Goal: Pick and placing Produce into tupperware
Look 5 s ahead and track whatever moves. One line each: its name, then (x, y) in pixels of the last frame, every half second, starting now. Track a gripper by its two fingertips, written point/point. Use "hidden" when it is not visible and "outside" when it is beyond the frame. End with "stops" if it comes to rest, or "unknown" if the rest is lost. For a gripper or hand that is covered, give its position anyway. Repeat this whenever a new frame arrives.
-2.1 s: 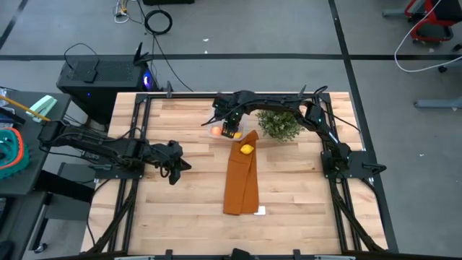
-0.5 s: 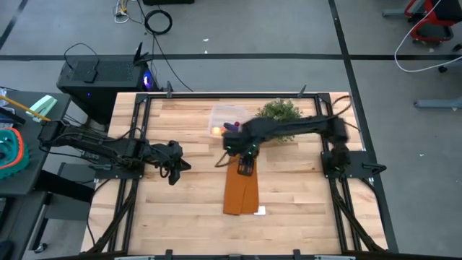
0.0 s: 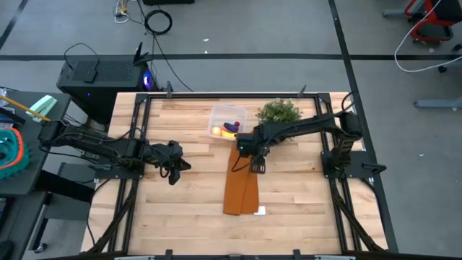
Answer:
robot's right gripper: (255, 163)/(256, 154) (248, 160)/(248, 145) (246, 157)/(246, 143) (247, 158)/(247, 144) (245, 157)/(246, 144) (245, 156)/(246, 146) (247, 155)/(247, 146) (242, 154)/(242, 145) (229, 144)/(229, 134) (218, 119)/(220, 109) (218, 112)/(220, 103)

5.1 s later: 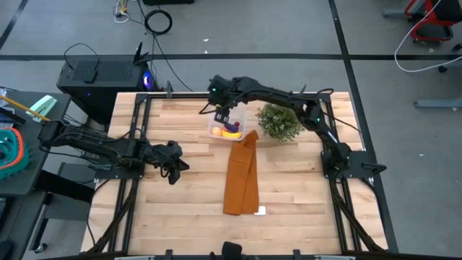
yellow lemon: hidden (217, 106) hidden hidden hidden hidden hidden hidden (224, 116) stops
robot's right gripper: (218, 111)/(221, 103) (215, 113)/(218, 105) (219, 113)/(222, 106) (221, 118)/(224, 111) (221, 116)/(224, 109) (220, 118)/(224, 111) (219, 122)/(223, 115) stops

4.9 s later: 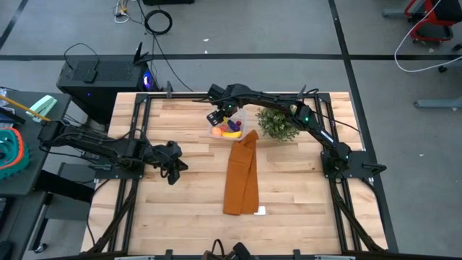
robot's left gripper: (188, 167)/(188, 168) (188, 167)/(188, 168) (188, 167)/(188, 168) (188, 167)/(188, 168) (188, 167)/(188, 168) (188, 167)/(188, 169) (188, 167)/(188, 169) (198, 156)/(198, 156) (184, 148)/(184, 148) (180, 150)/(180, 150) (180, 147)/(180, 147)
robot's right gripper: (218, 120)/(225, 116) (220, 123)/(227, 118) (221, 124)/(228, 119) (222, 124)/(229, 119) (219, 118)/(226, 113) (225, 118)/(230, 113) (230, 154)/(234, 146) (236, 182)/(239, 174) (233, 185)/(235, 180) (236, 199)/(237, 196) (229, 199)/(229, 198)

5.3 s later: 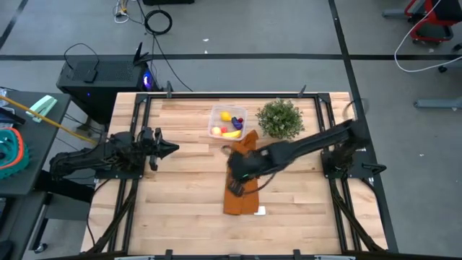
robot's right gripper: (232, 179)/(232, 179) (270, 156)/(270, 156) (281, 151)/(281, 151) (280, 146)/(280, 146) (295, 127)/(295, 127) (308, 129)/(308, 129) (289, 151)/(288, 150) (287, 151)/(287, 150) stops

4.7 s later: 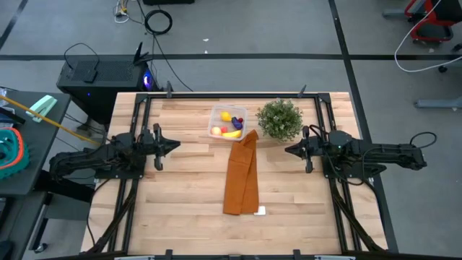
robot's left gripper: (180, 142)/(181, 144) (180, 154)/(180, 155) (181, 150)/(180, 152) stops

